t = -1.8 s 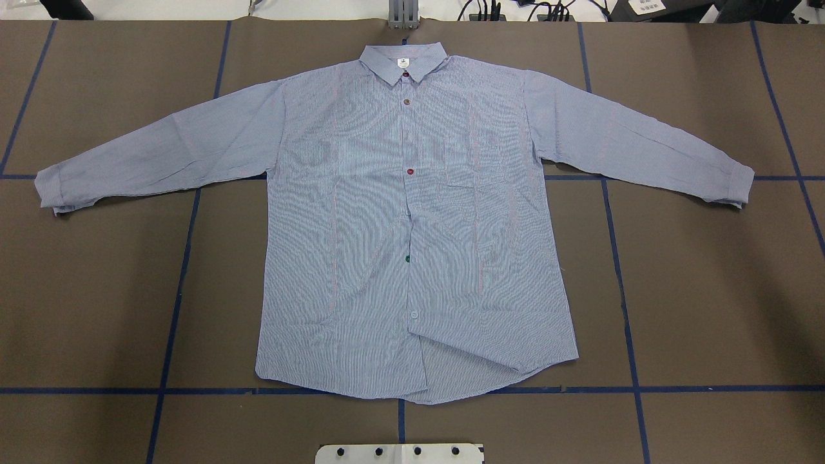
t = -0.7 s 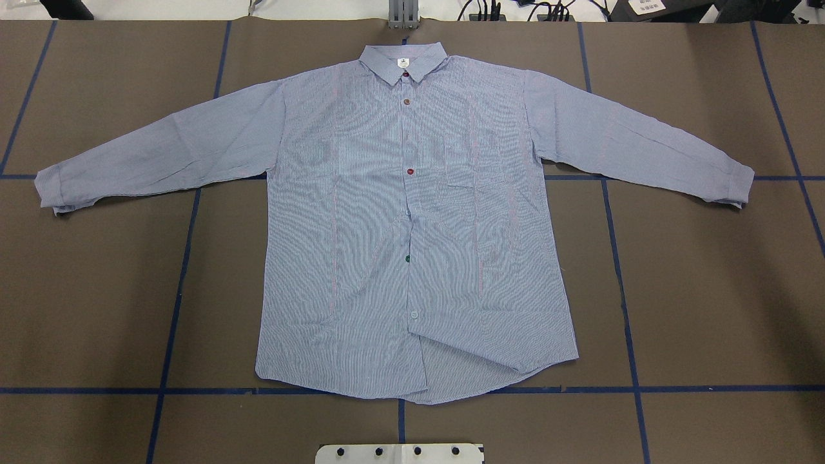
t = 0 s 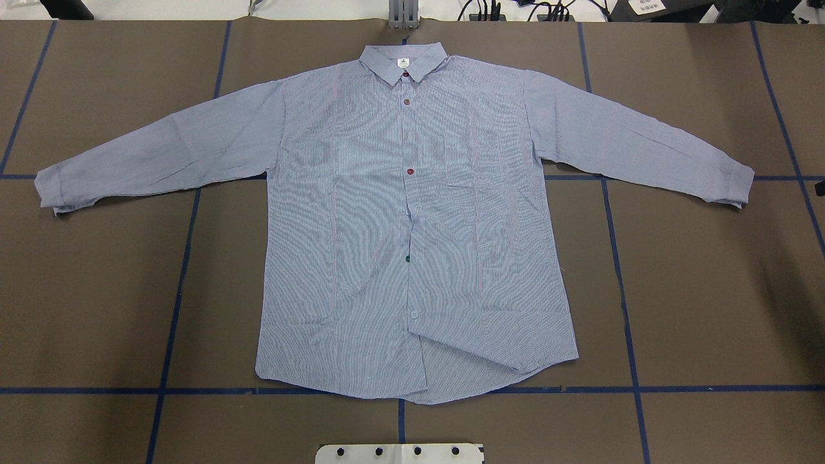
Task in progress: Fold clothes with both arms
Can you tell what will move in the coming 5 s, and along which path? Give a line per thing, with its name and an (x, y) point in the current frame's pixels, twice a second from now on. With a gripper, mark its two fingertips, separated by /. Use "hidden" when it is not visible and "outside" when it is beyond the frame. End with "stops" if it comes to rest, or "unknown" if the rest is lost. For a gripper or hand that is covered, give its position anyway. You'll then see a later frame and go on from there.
robot's right gripper: (819, 193)/outside (778, 160)/(823, 172) (742, 159)/(781, 167) (734, 157)/(771, 164) (731, 159)/(766, 167) (730, 167)/(762, 174) (729, 168)/(757, 174) (731, 170)/(755, 176) (739, 174)/(745, 175) (718, 142)/(722, 143) (617, 117)/(620, 118)

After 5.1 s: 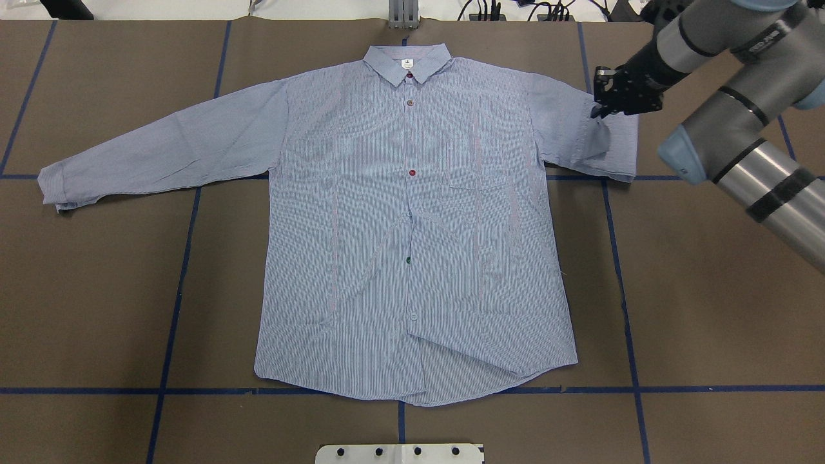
blue striped shirt: (394, 214) (387, 217) (380, 219) stops
robot's left gripper: outside outside outside outside outside outside outside/(29, 145) (24, 168)/(59, 166) (30, 178)/(63, 175) (39, 180)/(69, 178) (53, 181)/(62, 180)
robot's right gripper: (591, 115)/(594, 116) (451, 101)/(454, 103) (399, 100)/(402, 102) (378, 102)/(396, 111) (343, 87)/(386, 114) (372, 105)/(416, 134) (424, 130)/(466, 158) (439, 136)/(480, 163) stops

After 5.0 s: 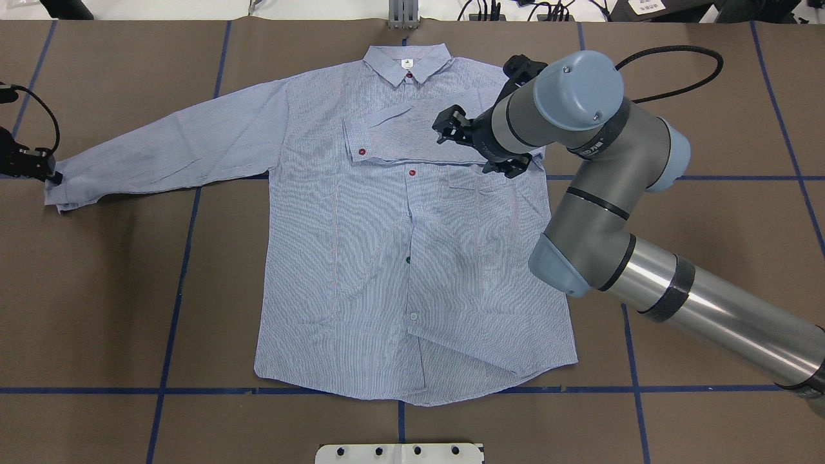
blue striped shirt: (378, 220) (383, 221) (389, 222) (398, 226) (406, 229) stops
robot's left gripper: (51, 181)/(63, 180) (68, 168)/(68, 168) (142, 135)/(143, 135) (298, 132)/(299, 132) (413, 120)/(413, 120) (447, 106)/(447, 105) (467, 117)/(468, 116) (466, 132)/(489, 109) (445, 143)/(485, 103) (378, 169)/(418, 130) (344, 176)/(382, 138)
robot's right gripper: (442, 140)/(484, 167) (439, 145)/(480, 171) (478, 146)/(520, 170) (572, 141)/(616, 159) (609, 149)/(653, 164) (610, 149)/(655, 165) (610, 150)/(655, 165) (609, 149)/(653, 165) (589, 162)/(632, 184) (549, 224)/(591, 251) (547, 291)/(588, 322)

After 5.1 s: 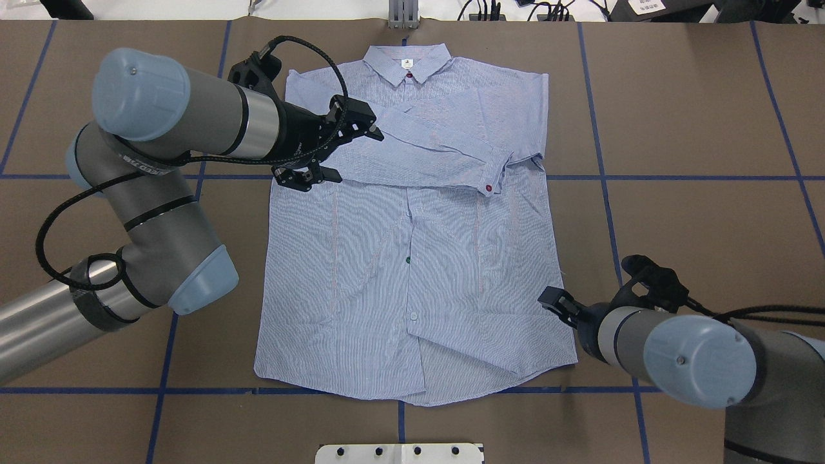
robot's left gripper: (341, 174)/(379, 137) (318, 168)/(355, 129) (312, 168)/(350, 128) (311, 170)/(349, 130) (311, 169)/(350, 129) (311, 167)/(349, 127) (312, 167)/(350, 126) (306, 209)/(350, 170) (245, 314)/(294, 284) (223, 338)/(267, 314) (233, 357)/(273, 337)
robot's right gripper: (547, 302)/(588, 334) (547, 337)/(582, 371) (551, 339)/(584, 371) (555, 341)/(585, 369) (557, 342)/(587, 369) (559, 346)/(581, 366) (569, 356)/(569, 356) (570, 359)/(570, 360) stops

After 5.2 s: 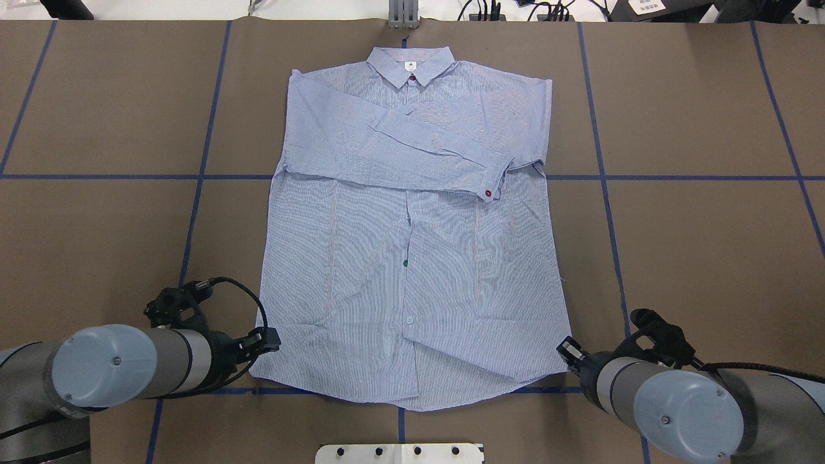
blue striped shirt: (411, 236) (411, 236) (411, 236) (411, 237) (411, 238) (401, 251) (397, 274) (395, 248) (393, 218) (392, 199) (391, 193)
robot's left gripper: (237, 363)/(275, 344) (245, 367)/(282, 349) (248, 369)/(280, 353) (259, 365)/(271, 359) (258, 366)/(259, 366) (232, 398)/(233, 398) (239, 429)/(240, 429) (244, 347)/(245, 347) (221, 255)/(222, 254) (215, 221)/(215, 220) (219, 175)/(220, 175)
robot's right gripper: (574, 364)/(574, 364) (574, 363)/(574, 363) (574, 363)/(574, 363) (574, 362)/(575, 362) (575, 360)/(576, 360) (569, 374)/(569, 374) (576, 395)/(576, 395) (564, 345)/(564, 345) (554, 254)/(554, 254) (568, 195)/(568, 195) (563, 166)/(563, 166)

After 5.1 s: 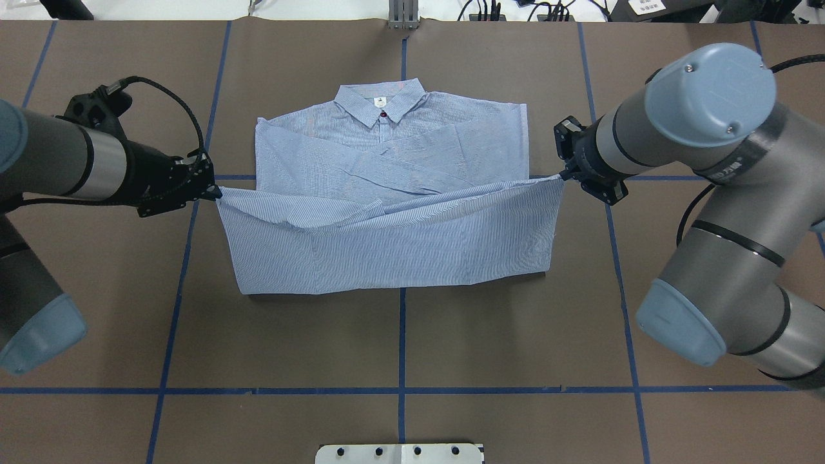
blue striped shirt: (391, 192) (390, 185) (390, 179) (389, 172) stops
robot's left gripper: (221, 164)/(221, 163) (235, 127)/(235, 127) (244, 121)/(244, 121) (248, 114)/(248, 114) (253, 110)/(254, 110) (254, 110)/(256, 108) (241, 94)/(250, 87) (225, 87)/(234, 79) (218, 90)/(227, 82) stops
robot's right gripper: (563, 162)/(563, 162) (561, 135)/(561, 135) (539, 119)/(539, 119) (536, 109)/(536, 109) (531, 105)/(531, 105) (528, 103)/(528, 103) (523, 87)/(532, 98) (529, 138)/(548, 158) (524, 196)/(544, 219) (519, 215)/(541, 238) (523, 226)/(533, 237)

